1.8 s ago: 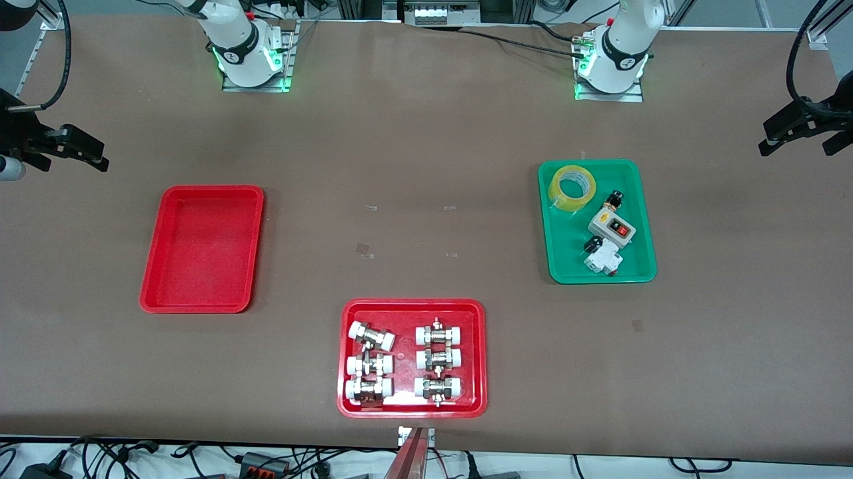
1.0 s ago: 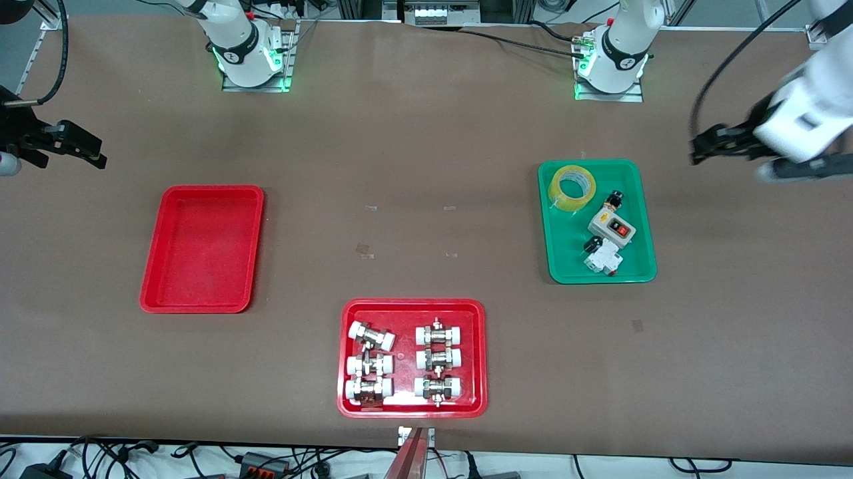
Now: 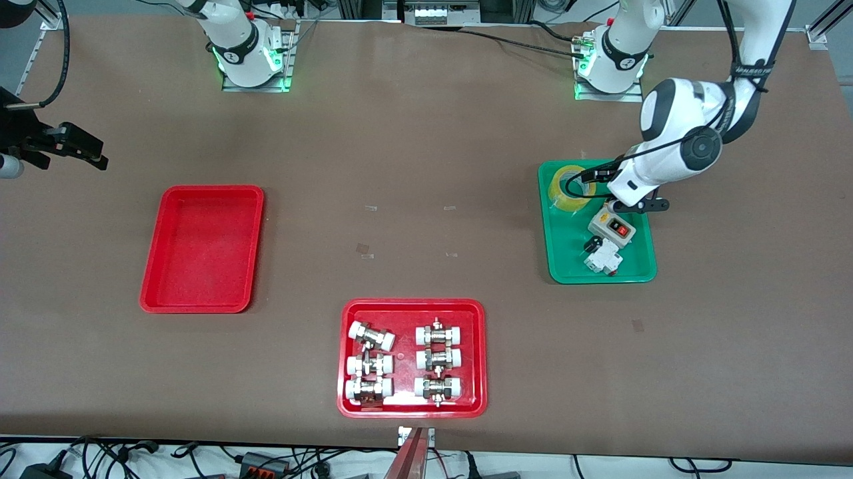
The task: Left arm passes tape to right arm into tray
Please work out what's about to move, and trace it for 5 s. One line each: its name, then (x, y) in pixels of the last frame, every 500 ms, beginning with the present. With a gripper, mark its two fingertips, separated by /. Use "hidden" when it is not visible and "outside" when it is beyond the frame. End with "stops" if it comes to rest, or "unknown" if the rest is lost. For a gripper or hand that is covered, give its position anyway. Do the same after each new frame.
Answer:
yellow tape roll: (572, 188) (570, 188) (569, 193) (567, 198) (521, 197) (455, 181) (429, 168) (423, 166) stops
robot's left gripper: (586, 180)/(620, 178) (571, 185)/(594, 183) (579, 184)/(587, 183) (595, 186)/(603, 186) (545, 196)/(553, 194) (469, 173)/(477, 171) (444, 155)/(453, 154) stops
robot's right gripper: (49, 164)/(103, 165) (50, 165)/(103, 166) (49, 165)/(102, 166) (49, 165)/(103, 166) (49, 165)/(102, 166) (57, 168)/(109, 169) (147, 190)/(193, 183) (238, 181)/(274, 164) (310, 168)/(336, 143) (365, 172)/(392, 146) (375, 171)/(403, 145)

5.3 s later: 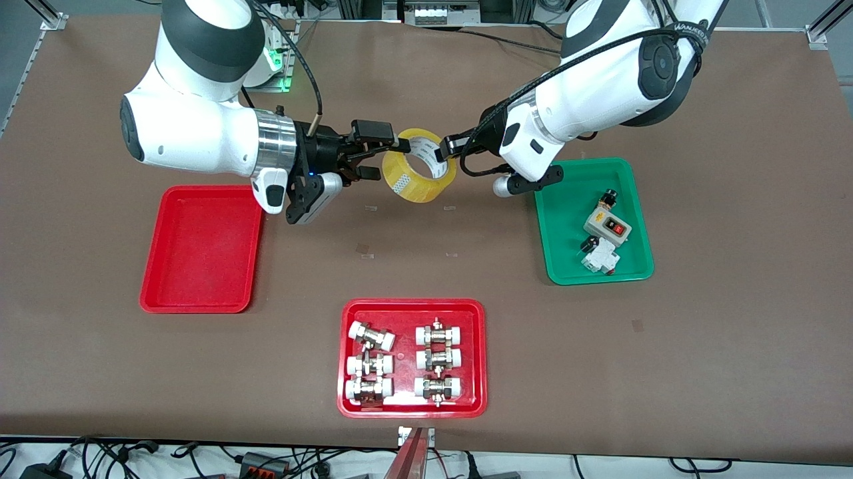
yellow tape roll: (418, 165) (419, 166) (420, 168) (419, 173) (412, 185) (370, 228) (281, 266) (209, 256) (204, 244) (206, 238) (201, 237)
robot's left gripper: (438, 156)/(446, 155) (438, 157)/(447, 155) (438, 158)/(447, 156) (431, 158)/(456, 153) (518, 179)/(559, 166) (596, 200)/(638, 185) (699, 193)/(748, 184) (770, 165)/(828, 162) (768, 165)/(828, 162) (775, 172)/(838, 170) (772, 167)/(834, 166)
robot's right gripper: (380, 174)/(408, 148) (388, 174)/(412, 151) (397, 169)/(413, 154) (396, 173)/(412, 158) (392, 184)/(408, 171) (354, 226)/(368, 219) (263, 260)/(274, 261) (191, 250)/(197, 250) (187, 239)/(194, 238) (192, 233)/(199, 232) (182, 234)/(195, 232)

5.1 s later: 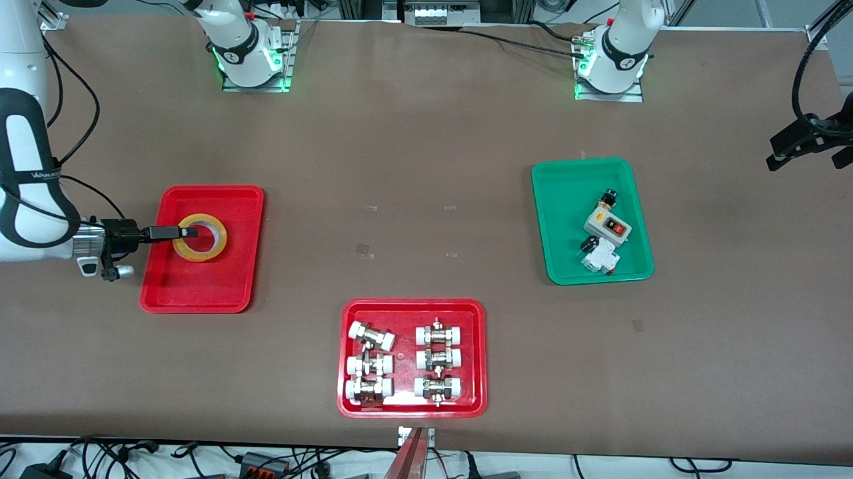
robot's right gripper: (183, 235)/(197, 232) (182, 243)/(203, 236) (171, 250)/(198, 239) (144, 262)/(178, 249) (116, 225)/(158, 222) (58, 216)/(110, 217) (36, 231)/(90, 234) (34, 210)/(89, 215) (57, 177)/(108, 181) stops

